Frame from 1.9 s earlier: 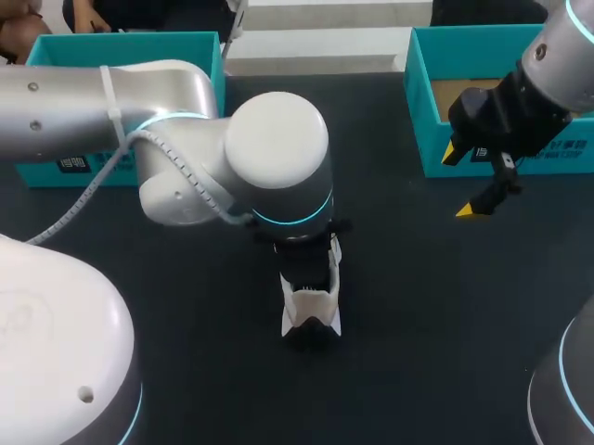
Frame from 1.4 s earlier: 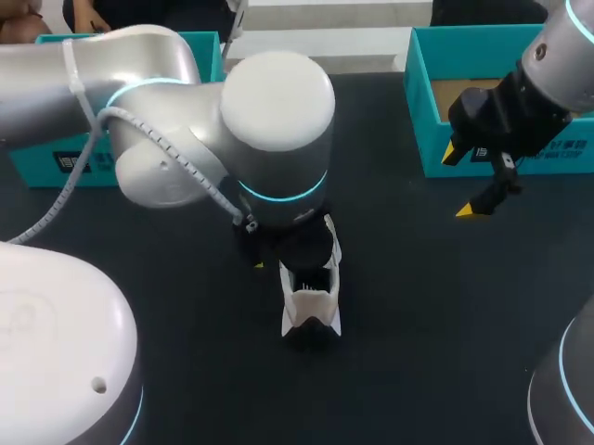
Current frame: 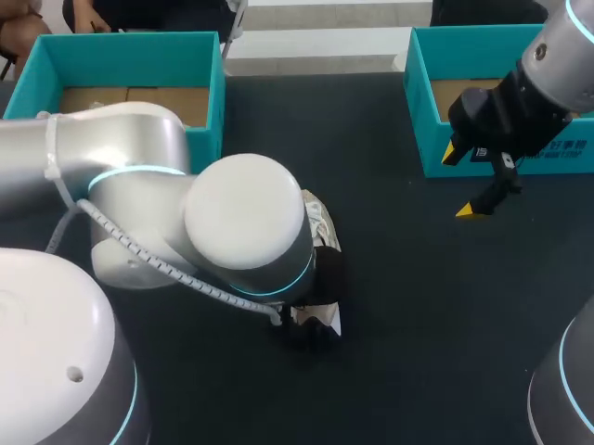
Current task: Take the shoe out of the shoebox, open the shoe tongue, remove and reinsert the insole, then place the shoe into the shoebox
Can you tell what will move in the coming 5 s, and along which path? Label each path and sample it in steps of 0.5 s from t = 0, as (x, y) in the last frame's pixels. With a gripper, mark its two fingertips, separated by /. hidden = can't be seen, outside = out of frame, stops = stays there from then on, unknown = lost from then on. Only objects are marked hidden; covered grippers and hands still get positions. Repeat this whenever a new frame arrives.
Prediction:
beige sneaker: (310, 267) (310, 267) (310, 267) (310, 267) (309, 266) (298, 231) (274, 165) (265, 146) (210, 95) (147, 54) (87, 39)
robot's left gripper: (290, 276)/(292, 328) (296, 294)/(304, 346) (312, 302)/(314, 353) (307, 317)/(309, 347) (310, 334)/(310, 343) (292, 297)/(290, 306) (258, 239)/(254, 248) (246, 221)/(243, 231) (192, 167)/(188, 176) (114, 111)/(108, 118) (39, 87)/(33, 93)

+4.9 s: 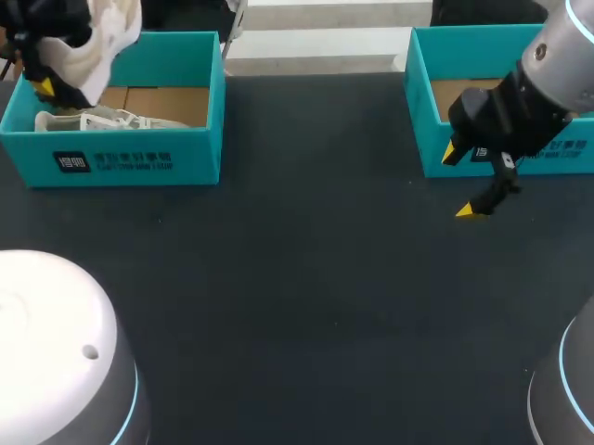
beige sneaker: (91, 40) (72, 36) (54, 31) (39, 26) (39, 16) (40, 6) (42, 8) (47, 10) (66, 12) (79, 19) (94, 41)
robot's left gripper: (54, 90)/(48, 96) outside outside outside (16, 44)/(11, 49) (24, 35)/(20, 41) (13, 36)/(6, 41) outside outside outside (27, 46)/(17, 46)

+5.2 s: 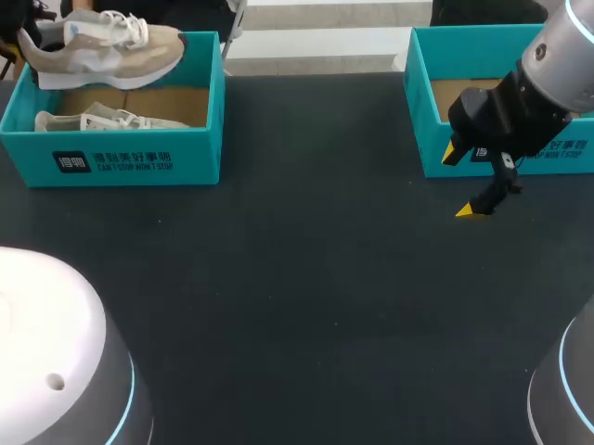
beige sneaker: (101, 54) (104, 63) (104, 63) (110, 68) (120, 75) (126, 85) (129, 90) stops
robot's left gripper: (32, 59)/(23, 58) (34, 65)/(25, 63) (34, 65)/(25, 63) (40, 68)/(31, 66) (52, 78)/(43, 76) (60, 91)/(52, 90) (67, 101)/(57, 100) (74, 97)/(49, 95) (64, 73)/(39, 73) (59, 87)/(30, 86) (65, 96)/(22, 93)

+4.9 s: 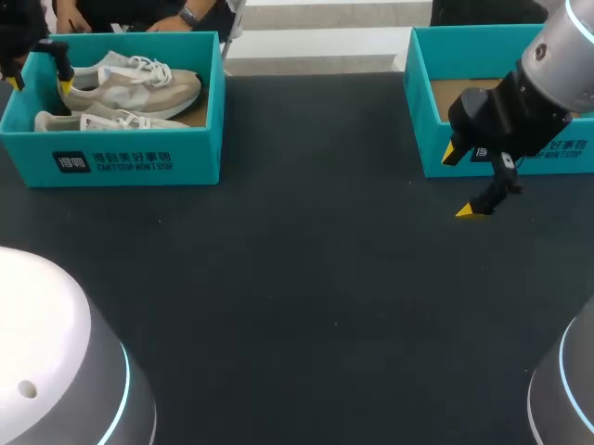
white sneaker with black logo: (114, 136) (114, 136) (114, 136) (114, 136) (114, 136) (114, 133) (112, 119) (92, 94) (76, 73) (82, 82) (87, 91)
robot's left gripper: (65, 96)/(23, 93) (62, 100)/(19, 97) (57, 112)/(30, 111) (54, 122)/(25, 122) (60, 133)/(29, 133) (49, 138)/(38, 137) (42, 127)/(37, 126) (17, 89)/(12, 87) outside outside outside

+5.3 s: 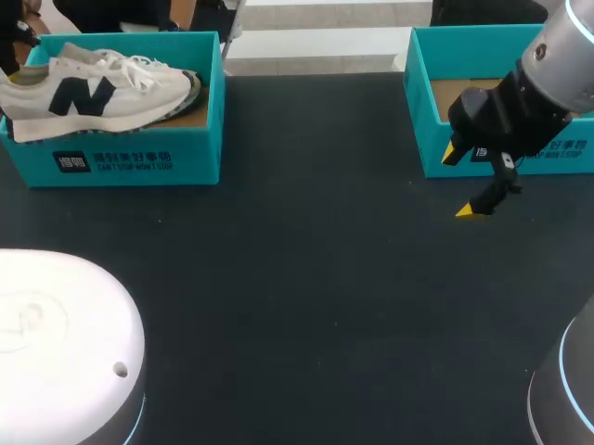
white sneaker with black logo: (91, 97) (120, 134) (153, 176) (191, 217) (245, 249) (283, 258) (294, 272) (295, 281) stops
robot's left gripper: (3, 91)/outside (23, 120)/(17, 118) (63, 165)/(57, 163) (89, 211)/(83, 208) (149, 246)/(143, 243) (194, 251)/(189, 248) (210, 259)/(205, 256) (213, 275)/(206, 271) (233, 272)/(188, 254) (168, 252)/(111, 252) (147, 242)/(93, 259)

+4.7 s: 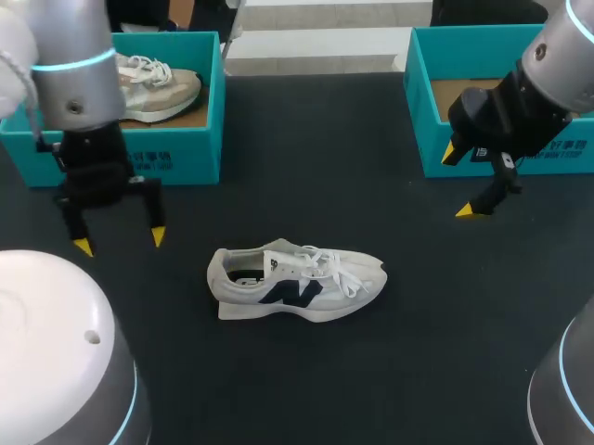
robot's left gripper: (155, 246)/(97, 256) (133, 251)/(80, 273) (122, 238)/(81, 274) (101, 240)/(72, 285) (92, 241)/(77, 289) (92, 247)/(79, 291) (96, 263)/(87, 305) (97, 264)/(89, 306) (99, 264)/(91, 307) (144, 256)/(140, 302) (188, 258)/(186, 302)

